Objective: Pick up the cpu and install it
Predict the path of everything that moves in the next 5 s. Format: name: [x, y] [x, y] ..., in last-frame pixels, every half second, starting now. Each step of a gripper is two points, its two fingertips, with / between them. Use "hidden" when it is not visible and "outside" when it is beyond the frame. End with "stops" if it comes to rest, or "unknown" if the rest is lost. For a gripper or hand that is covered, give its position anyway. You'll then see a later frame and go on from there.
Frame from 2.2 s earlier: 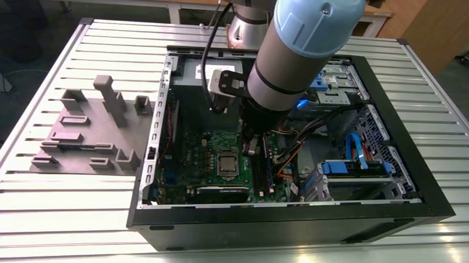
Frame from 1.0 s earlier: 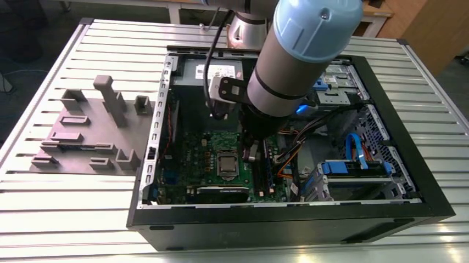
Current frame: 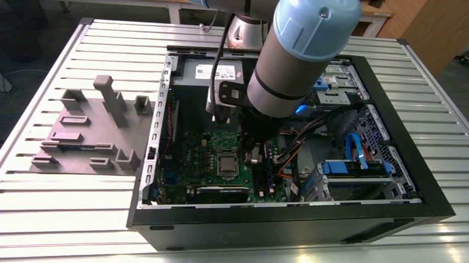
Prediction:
gripper: [244, 156]/[244, 156] [244, 159]/[244, 159] [244, 160]/[244, 160] [245, 160]/[245, 161] [245, 162]/[245, 162] [244, 164]/[244, 165] [244, 167]/[244, 167] [244, 169]/[244, 169] [244, 171]/[244, 171] stops

